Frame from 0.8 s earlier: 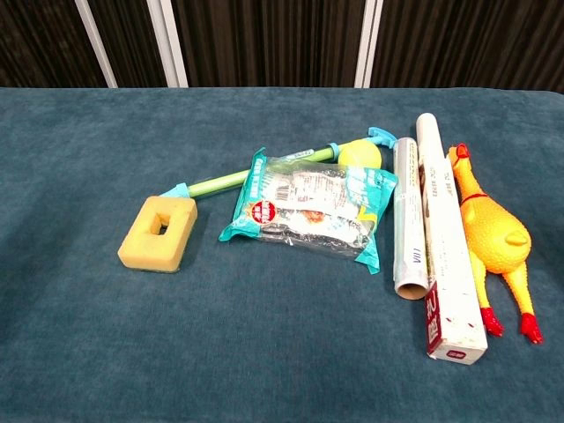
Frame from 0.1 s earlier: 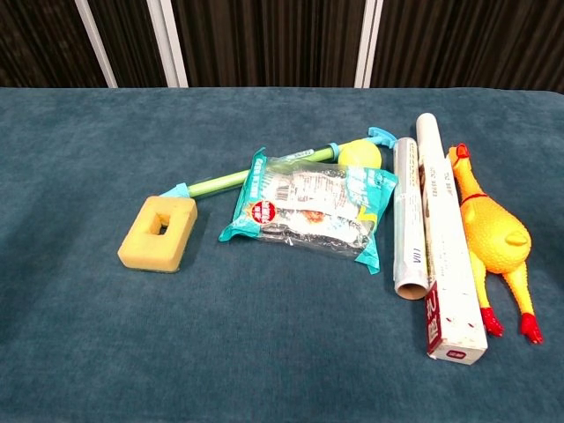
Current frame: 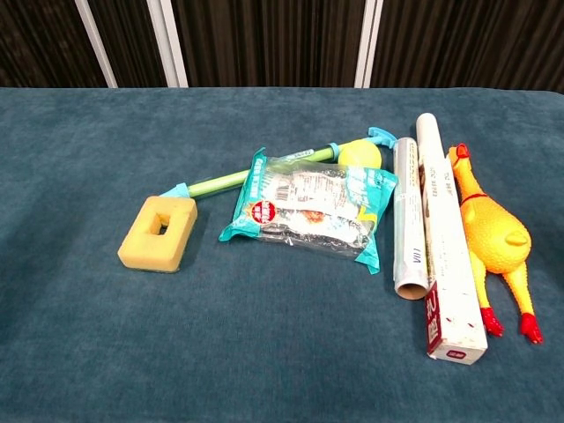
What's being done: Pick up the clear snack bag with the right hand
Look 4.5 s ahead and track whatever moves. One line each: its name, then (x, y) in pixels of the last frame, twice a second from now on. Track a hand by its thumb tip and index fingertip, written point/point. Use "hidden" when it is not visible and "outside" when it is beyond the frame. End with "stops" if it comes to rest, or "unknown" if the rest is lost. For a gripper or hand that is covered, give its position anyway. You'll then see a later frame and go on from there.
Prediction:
clear snack bag with teal edges: (308, 209) (308, 209) (308, 209) (308, 209) (308, 209) (308, 209) (301, 215) (294, 215) (304, 177) (327, 130)
black and silver robot hand: outside outside (502, 156)/(460, 49) (406, 200)/(372, 109) (356, 233)/(333, 148) (342, 245)/(321, 161) (327, 252)/(309, 171) (311, 245)/(303, 177) (318, 198)/(322, 148) (344, 152)/(350, 104)

